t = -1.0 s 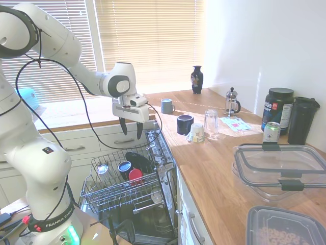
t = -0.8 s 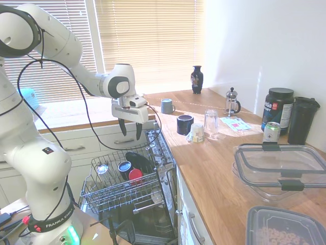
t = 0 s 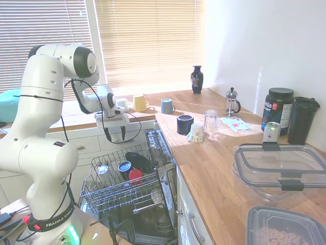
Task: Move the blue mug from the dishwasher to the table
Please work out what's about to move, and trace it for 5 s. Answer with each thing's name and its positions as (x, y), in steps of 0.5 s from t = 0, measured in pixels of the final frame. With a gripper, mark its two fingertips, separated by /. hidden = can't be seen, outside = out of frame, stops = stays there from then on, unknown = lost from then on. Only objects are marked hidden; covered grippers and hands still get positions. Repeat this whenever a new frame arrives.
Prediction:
gripper: (124, 138)/(112, 139) (115, 155)/(103, 158) (123, 158)/(112, 162) (128, 160)/(118, 165) (129, 164)/(118, 168) (131, 165)/(120, 171) (129, 166)/(118, 172) (129, 166)/(118, 172) (126, 169)/(120, 171) (124, 170)/(122, 171) (123, 169)/(123, 169)

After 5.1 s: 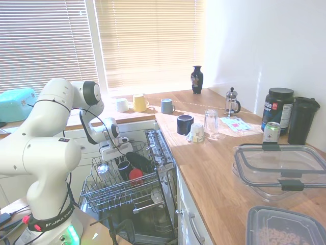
dark blue mug: (126, 170) (125, 161) (126, 150) (130, 135) (135, 127) (145, 122) (156, 119) (163, 118) (167, 119) (169, 120) (171, 120)
gripper: (123, 168)/(122, 169) (122, 159)/(122, 159) (124, 147)/(124, 147) (128, 133)/(128, 133) (134, 124)/(134, 124) (144, 119)/(144, 119) (157, 115)/(156, 115) (166, 116)/(166, 116) (169, 118)/(169, 118) (172, 119)/(171, 118) (176, 115)/(171, 115)

